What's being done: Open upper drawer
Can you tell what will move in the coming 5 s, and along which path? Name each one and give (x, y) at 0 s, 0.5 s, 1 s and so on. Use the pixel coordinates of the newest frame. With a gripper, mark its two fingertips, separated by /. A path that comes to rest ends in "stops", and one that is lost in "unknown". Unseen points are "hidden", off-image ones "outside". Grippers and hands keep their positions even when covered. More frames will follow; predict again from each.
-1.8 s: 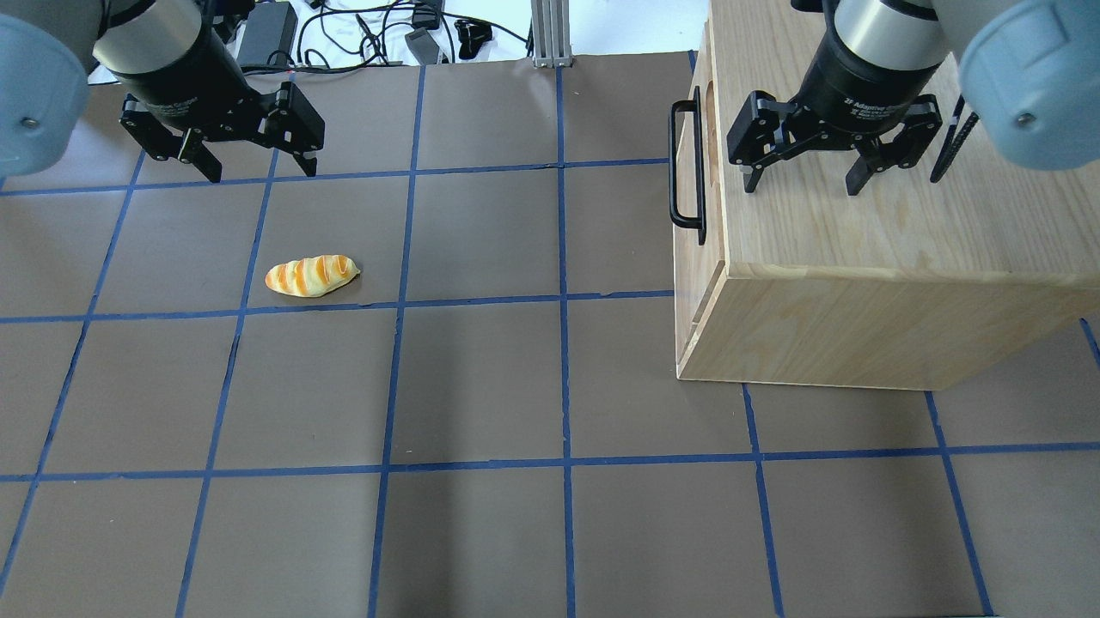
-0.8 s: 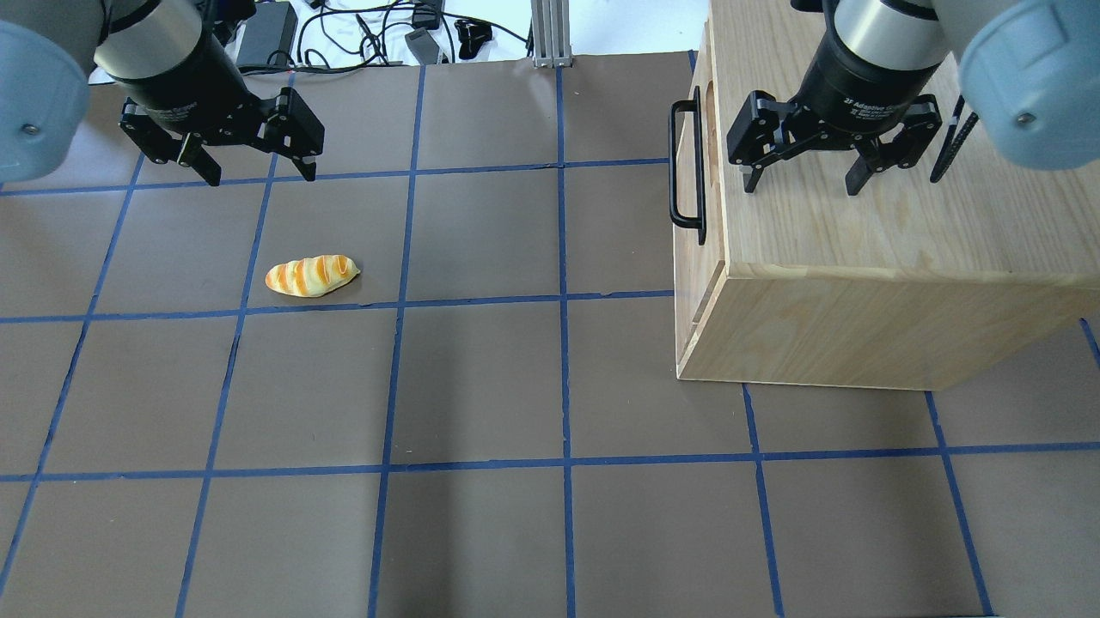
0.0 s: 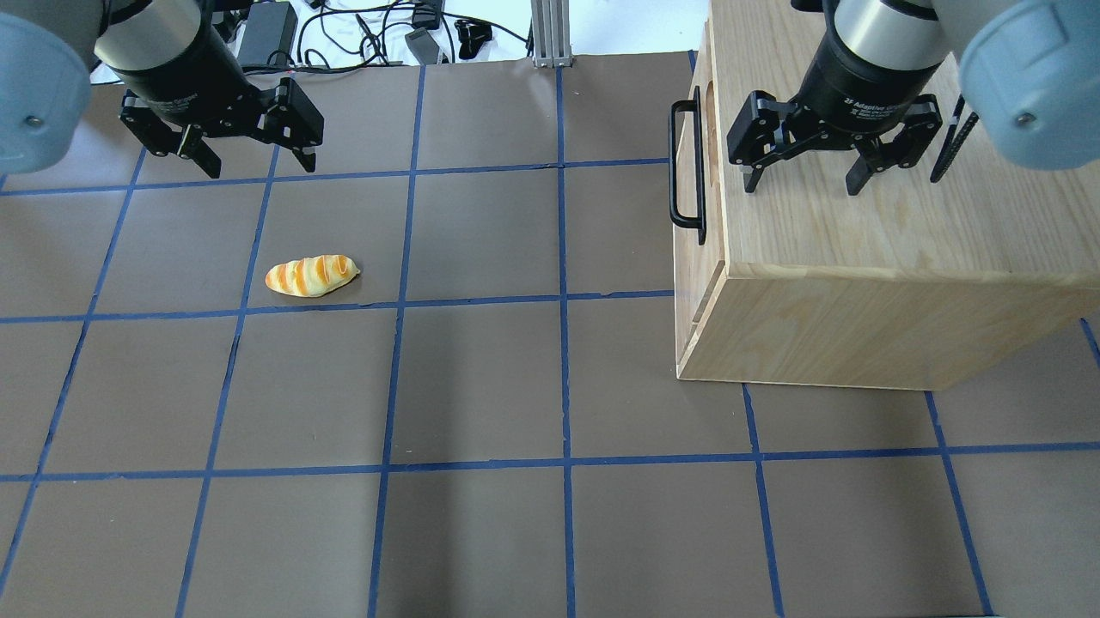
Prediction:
robot's left gripper: (223, 170)/(310, 164) (284, 172)/(367, 165) (382, 163)/(462, 150) (476, 161)/(552, 143) (538, 165)/(612, 141) (577, 170)/(651, 146) (600, 180)/(674, 157) (610, 188)/(684, 164) (611, 193)/(684, 170) (608, 193)/(681, 172) (594, 189)/(667, 172)

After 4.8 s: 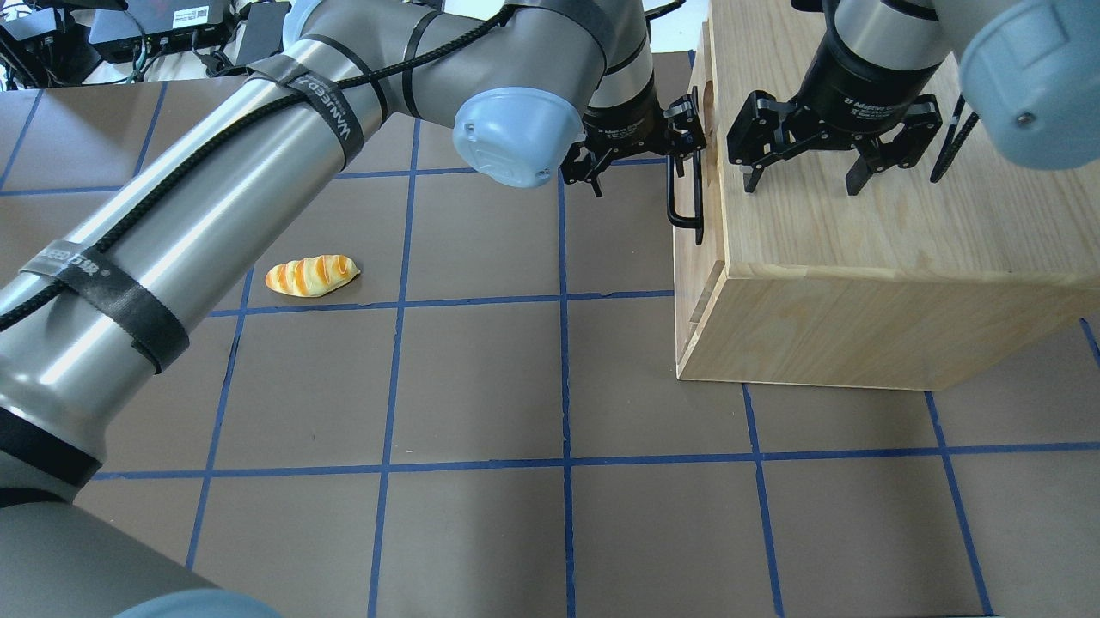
upper wooden drawer with black handle: (792, 170) (781, 170) (769, 170) (750, 170) (729, 170) (709, 170) (692, 170) (678, 170) (665, 170) (652, 170) (647, 170)
robot's left gripper: (601, 191)/(674, 172) (588, 186)/(661, 170) (573, 179)/(647, 166) (556, 171)/(630, 159) (538, 165)/(611, 155) (514, 158)/(586, 149) (495, 153)/(568, 144) (477, 150)/(549, 142) (463, 151)/(536, 144) (453, 149)/(525, 142) (448, 147)/(521, 141)

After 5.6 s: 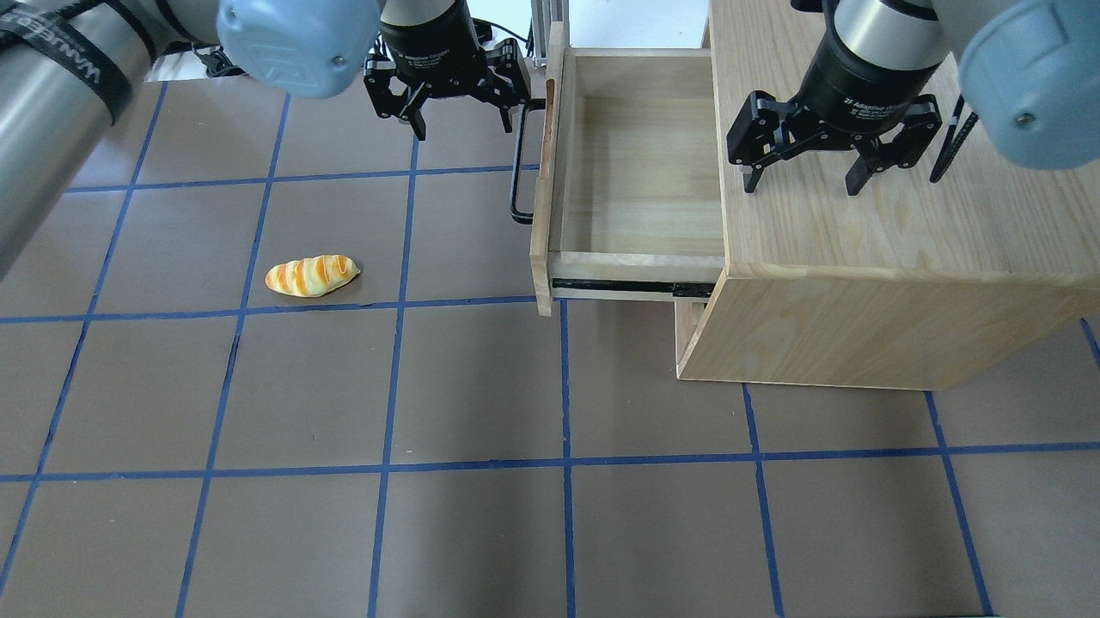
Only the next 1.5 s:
robot's left gripper: (426, 134)/(504, 127) (322, 110)/(405, 99) (244, 123)/(326, 116) (212, 153)/(297, 152)

